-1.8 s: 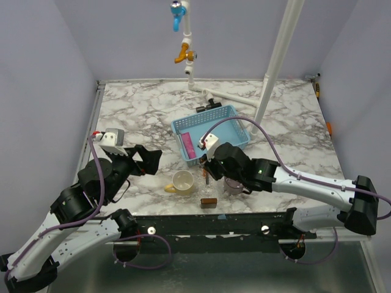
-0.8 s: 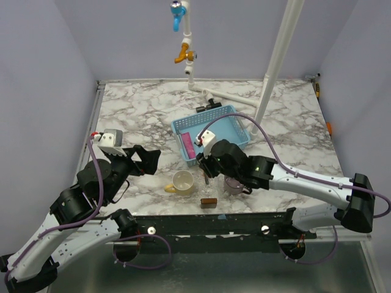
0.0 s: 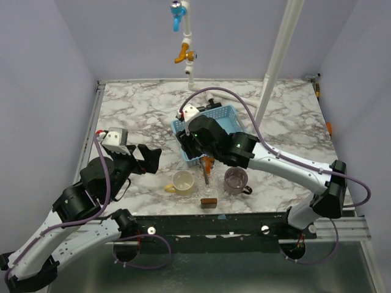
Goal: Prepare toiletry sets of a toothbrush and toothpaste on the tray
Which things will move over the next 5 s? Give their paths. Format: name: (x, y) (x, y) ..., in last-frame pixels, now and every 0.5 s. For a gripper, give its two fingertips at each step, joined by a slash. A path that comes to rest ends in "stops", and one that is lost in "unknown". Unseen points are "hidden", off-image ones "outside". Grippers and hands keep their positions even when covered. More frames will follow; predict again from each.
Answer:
light blue toothbrush: (182, 145) (182, 145) (182, 145) (182, 145) (182, 145) (181, 146) (181, 146) (181, 146) (182, 146) (188, 143) (196, 140)
robot's left gripper: (136, 145)/(160, 149) (134, 141)/(159, 146) (144, 140)/(168, 148) (151, 145)/(174, 154) (152, 146)/(175, 155) stops
robot's right gripper: (183, 146)/(192, 139) (192, 139)/(201, 136) (189, 135)/(197, 134) (181, 130)/(188, 129) (181, 134)/(187, 133) (180, 134)/(185, 133) (176, 133)/(182, 132) (175, 136)/(179, 135) (177, 135)/(181, 135) (187, 132)/(187, 132) (200, 131)/(200, 131)

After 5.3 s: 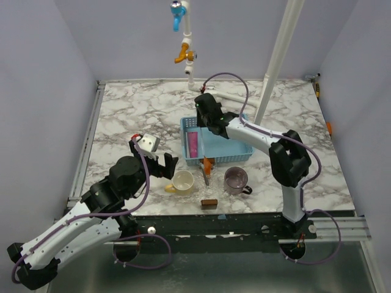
light blue toothbrush: (201, 138) (203, 131) (197, 126) (189, 132) (186, 136) (186, 139) (180, 143) (171, 143) (162, 148) (161, 154) (162, 157)
robot's left gripper: (155, 148)/(177, 157) (163, 147)/(184, 157) (178, 149)/(195, 161) (186, 150)/(199, 162) (194, 154)/(200, 166) (197, 165)/(198, 166) (192, 161)/(193, 163) (183, 160)/(184, 161) (175, 165)/(176, 167) (173, 170)/(174, 171) (174, 173)/(175, 174)
robot's right gripper: (200, 119)/(200, 119) (201, 107)/(201, 107) (193, 103)/(193, 103) (183, 109)/(183, 109) (181, 114)/(181, 114) (182, 116)/(182, 116) (183, 123)/(186, 120) (211, 124)/(223, 123) (241, 136)/(254, 137) (253, 143)/(264, 145) (249, 144)/(255, 145)

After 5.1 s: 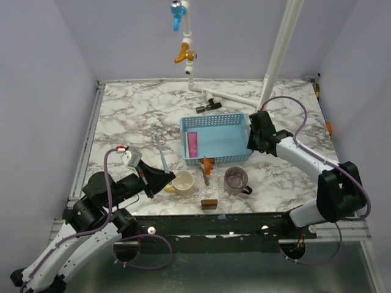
light blue toothbrush: (162, 157) (164, 159) (164, 159) (170, 158) (180, 160) (185, 164) (186, 165) (184, 164) (181, 164) stops
blue plastic basket: (216, 139) (209, 131) (204, 129) stops
pink toothpaste tube: (192, 144) (187, 133) (182, 132) stops
robot's left gripper: (174, 173)/(175, 174) (174, 174)/(175, 175) (175, 174)/(176, 175) (179, 174)/(180, 175) (185, 180)/(186, 181) (186, 186)/(187, 187) (181, 188)/(182, 189) (174, 185)/(175, 186) stops
robot's right gripper: (250, 145)/(253, 145) (241, 141)/(242, 141) (236, 137)/(239, 138) (236, 123)/(245, 124) (228, 114)/(236, 113) (209, 131)/(214, 129) (191, 139)/(197, 137) (190, 147)/(198, 145) (187, 151)/(193, 149) (185, 150)/(188, 149) (186, 151)/(186, 151)

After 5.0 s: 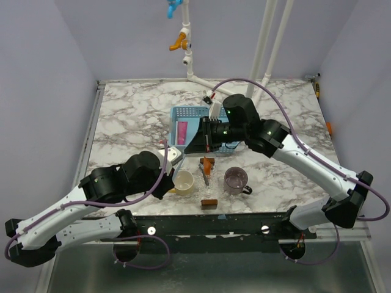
light blue toothbrush: (180, 164) (185, 163) (204, 172) (216, 176) (215, 179) (214, 182) stops
robot's left gripper: (173, 184)/(174, 185) (171, 176)/(181, 186) (171, 169)/(186, 186) stops
robot's right gripper: (186, 151)/(186, 151) (191, 150)/(191, 150) (210, 155)/(210, 155) (220, 164)/(220, 164) (219, 167)/(219, 167) (216, 170)/(216, 170) (212, 175)/(212, 174) (210, 173)/(210, 173) (211, 176)/(213, 175) (210, 177)/(214, 175) (210, 172)/(217, 169)

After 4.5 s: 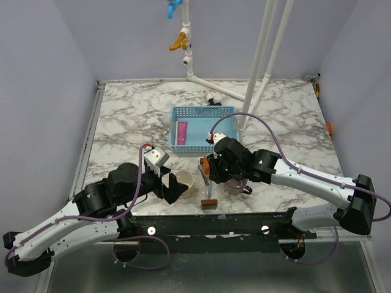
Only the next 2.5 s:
robot's left gripper: (172, 170)/(188, 186) (172, 170)/(188, 186) (166, 166)/(185, 179) (157, 161)/(178, 172) (146, 160)/(168, 167) (138, 159)/(159, 164)
robot's right gripper: (210, 177)/(214, 175) (210, 171)/(217, 168) (218, 157)/(234, 151) (231, 150)/(255, 146) (243, 152)/(267, 154) (251, 154)/(275, 158)

